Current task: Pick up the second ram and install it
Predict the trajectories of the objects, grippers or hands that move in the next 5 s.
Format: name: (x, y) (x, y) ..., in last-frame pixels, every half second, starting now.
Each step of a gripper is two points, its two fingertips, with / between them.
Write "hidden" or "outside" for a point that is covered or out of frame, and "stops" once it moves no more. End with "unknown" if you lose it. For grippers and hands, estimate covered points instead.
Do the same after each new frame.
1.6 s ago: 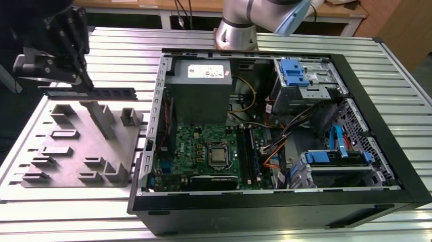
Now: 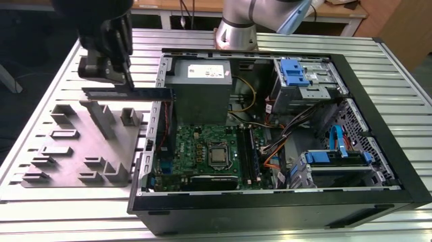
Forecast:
RAM stick: (130, 94) (139, 94) (149, 94) (159, 94) (169, 94) (182, 94) (195, 94) (207, 94) (215, 94) (219, 94) (219, 95)
gripper: (126, 100)/(126, 100) (135, 100)/(135, 100) (145, 99)/(145, 99) (155, 99)/(155, 99) (166, 99)/(166, 99) (177, 99)/(177, 99) (192, 98)/(192, 98) (204, 98)/(204, 98) (213, 98)/(213, 98) stops

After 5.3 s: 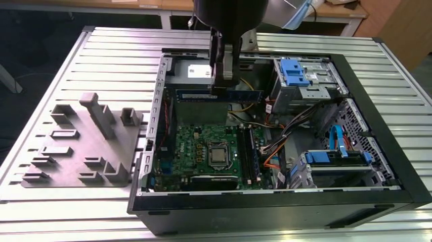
RAM stick: (220, 96) (224, 98) (227, 101) (229, 104) (231, 106) (231, 108) (231, 110) (233, 112) (233, 114) (234, 116) (234, 118)
gripper: (217, 100)/(217, 100) (222, 101)/(222, 101) (227, 104)/(227, 104) (229, 107)/(229, 107) (229, 110)/(229, 110) (229, 112)/(229, 112) (230, 113)/(230, 113) (232, 115)/(232, 115) (234, 117)/(234, 117) (234, 119)/(234, 119) (234, 121)/(234, 121)

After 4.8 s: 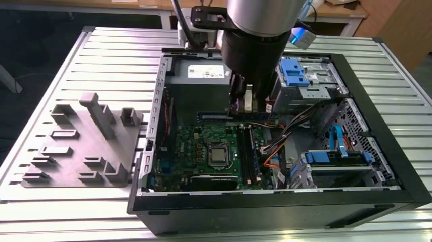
RAM stick: (234, 117) (234, 119) (234, 121) (234, 122) (234, 124) stops
gripper: (234, 120)/(234, 120) (233, 123)/(233, 123) (233, 124)/(233, 124) (233, 124)/(233, 124) (233, 127)/(233, 127) stops

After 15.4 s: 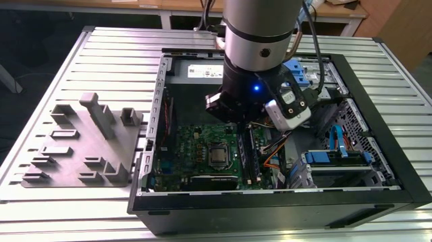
RAM stick: (242, 135) (246, 136) (249, 138) (249, 140) (248, 142) (248, 144) (248, 145) (248, 147) stops
gripper: (241, 135)/(241, 135) (246, 135)/(246, 135) (249, 136)/(249, 136) (249, 137)/(249, 137) (248, 140)/(248, 140) (248, 141)/(248, 141) (247, 143)/(247, 143) (247, 145)/(247, 145) stops

